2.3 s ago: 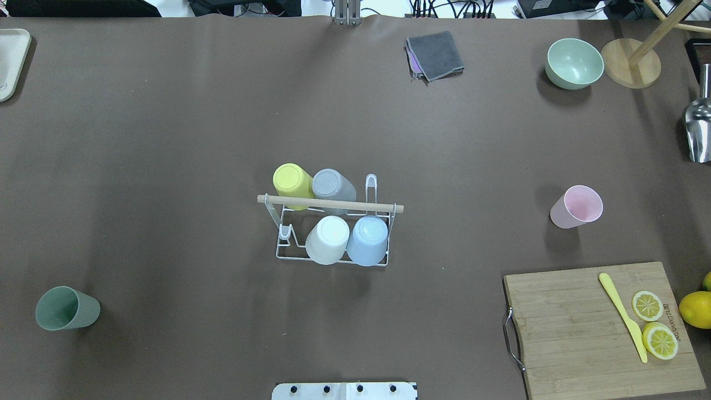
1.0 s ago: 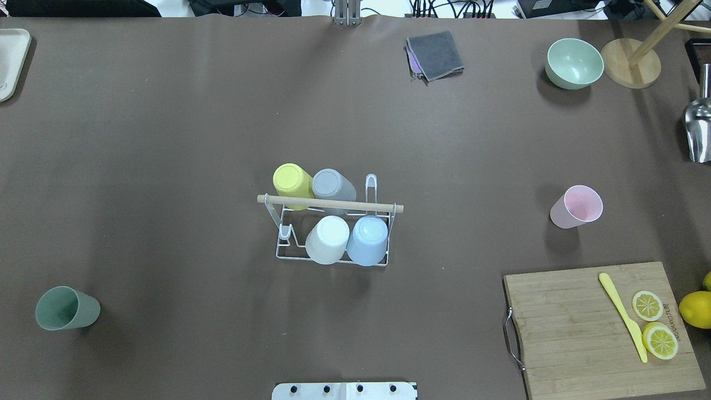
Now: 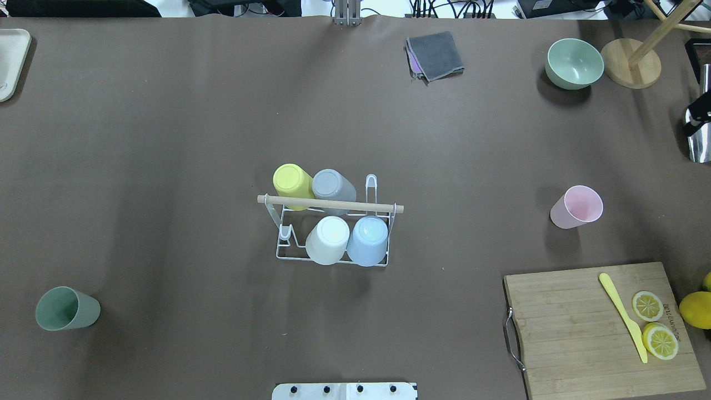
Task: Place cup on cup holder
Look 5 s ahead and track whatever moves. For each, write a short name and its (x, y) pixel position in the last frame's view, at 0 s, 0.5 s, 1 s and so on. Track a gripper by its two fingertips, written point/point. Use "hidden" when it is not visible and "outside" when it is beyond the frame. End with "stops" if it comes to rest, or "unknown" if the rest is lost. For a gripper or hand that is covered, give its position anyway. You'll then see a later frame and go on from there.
robot's left gripper: outside outside outside outside/(23, 102) (15, 117)/(58, 114) (29, 136)/(74, 133) (50, 159)/(95, 156) (71, 169)/(115, 165) (99, 185)/(141, 182) (115, 210)/(156, 210) (113, 241)/(154, 242)
robot's right gripper: (689, 134)/outside (606, 143)/(649, 144) (592, 151)/(635, 153) (578, 153)/(621, 156) (567, 154)/(610, 158) (560, 173)/(602, 173) (554, 185)/(595, 184) (547, 192)/(588, 191) (543, 194)/(584, 194) (548, 199)/(588, 197) (552, 203)/(592, 202)

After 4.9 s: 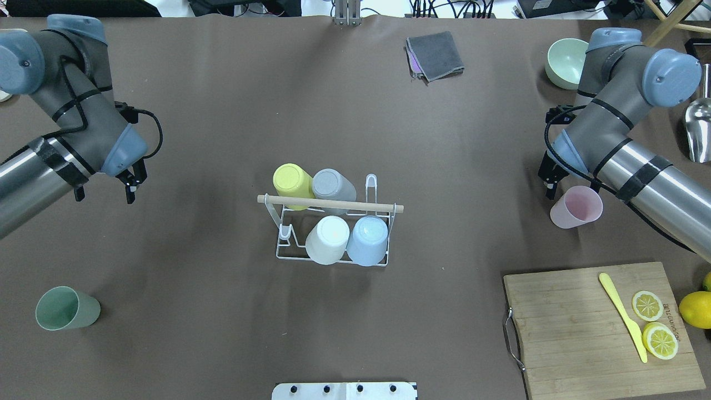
pink cup: (577, 207) (577, 207) (577, 207) (577, 207) (576, 209) (577, 208) (589, 190) (609, 167) (622, 152) stops
green cup: (67, 309) (67, 309) (67, 309) (67, 309) (66, 310) (65, 311) (64, 311) (64, 317) (59, 303) (49, 258) (38, 213)
robot's left gripper: (114, 238)/(155, 239) (113, 257)/(154, 260) (108, 269)/(149, 273) (106, 282)/(147, 287) (104, 300)/(145, 307) (97, 311)/(138, 318) (94, 316)/(135, 323) (94, 329)/(130, 336) (99, 331)/(129, 336) (87, 305)/(119, 308) (75, 255)/(108, 255)
robot's right gripper: (552, 203)/(591, 201) (550, 205)/(590, 204) (546, 209)/(585, 208) (547, 212)/(585, 211) (550, 217)/(583, 217) (550, 220)/(579, 220) (563, 199)/(592, 200) (592, 160)/(619, 160) (592, 162)/(615, 161) (603, 170)/(619, 170) (609, 152)/(620, 155)

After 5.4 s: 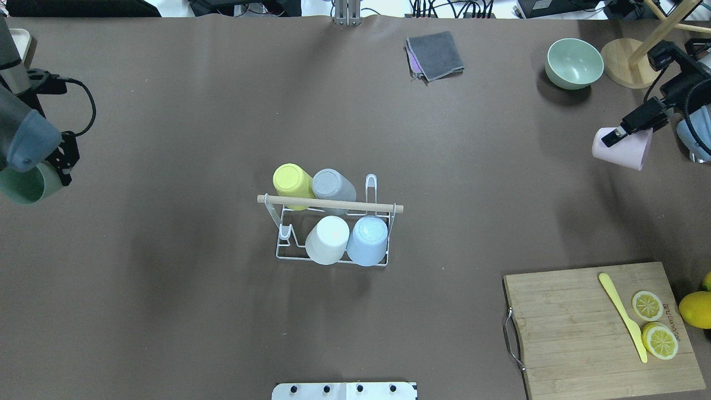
pink cup: (622, 147) (601, 140) (587, 125) (584, 91) (559, 59) (522, 48) (483, 58) (432, 84) (396, 125) (389, 138) (384, 148)
green cup: (30, 179) (43, 124) (59, 68) (82, 15) (117, 0) (167, 1) (210, 16) (247, 54) (254, 123) (261, 161) (261, 176)
robot's left gripper: (68, 213)/(101, 212) (72, 152)/(103, 150) (85, 90)/(115, 84) (96, 38)/(124, 29) (114, 6)/outside (174, 12)/(201, 1) (218, 39)/(246, 30) (243, 93)/(269, 86) (246, 135)/(271, 130) (255, 167)/(281, 163) (254, 181)/(283, 180)
robot's right gripper: (603, 145)/(609, 150) (583, 138)/(579, 141) (575, 121)/(557, 119) (585, 88)/(555, 82) (567, 51)/(530, 41) (524, 43)/(490, 27) (467, 60)/(436, 39) (415, 111)/(387, 86) (392, 143)/(366, 113) (390, 150)/(367, 119) (382, 163)/(361, 132)

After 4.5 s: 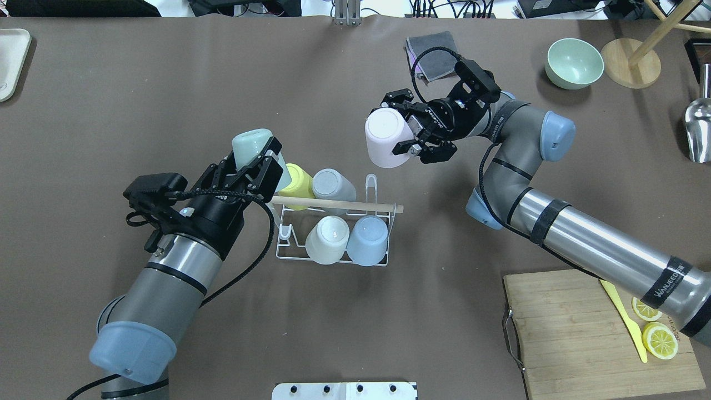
pink cup: (389, 138) (383, 149) (369, 170) (370, 173) (371, 178) (371, 187) stops
green cup: (261, 162) (261, 177) (263, 195) (266, 205) (270, 211) (272, 212) (273, 212) (274, 213) (269, 211) (281, 232) (286, 239)
robot's left gripper: (255, 168)/(281, 164) (254, 182)/(283, 180) (259, 196)/(289, 195) (262, 207)/(292, 206) (267, 214)/(297, 215) (268, 214)/(299, 214) (270, 214)/(300, 213) (271, 214)/(302, 214) (263, 210)/(295, 208) (258, 213)/(301, 212) (244, 186)/(288, 181)
robot's right gripper: (389, 151)/(367, 120) (381, 164)/(360, 133) (368, 183)/(348, 152) (369, 187)/(348, 156) (372, 183)/(352, 152) (381, 181)/(354, 140) (390, 169)/(363, 129) (434, 163)/(404, 125) (474, 143)/(442, 112) (497, 122)/(458, 109) (518, 96)/(484, 108)

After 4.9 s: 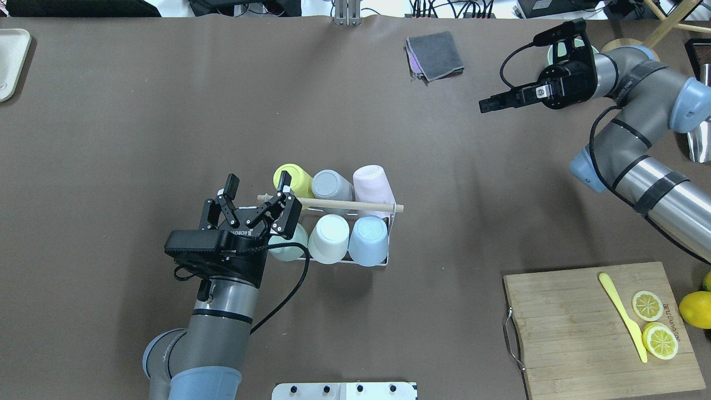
robot's left gripper: (247, 191)/(290, 187) (219, 149)/(264, 141) (201, 114)/(245, 107) (173, 108)/(215, 106) (150, 124)/(189, 125) (115, 131)/(154, 133) (62, 137)/(101, 143) (8, 148)/(48, 157) outside/(6, 187) outside outside
robot's right gripper: (516, 98)/(481, 108) (520, 90)/(502, 111) (543, 130)/(530, 149) (594, 166)/(583, 181) (636, 187)/(634, 198) (663, 207)/(672, 213) (678, 206)/(698, 213) (691, 202)/outside (710, 198)/outside outside outside

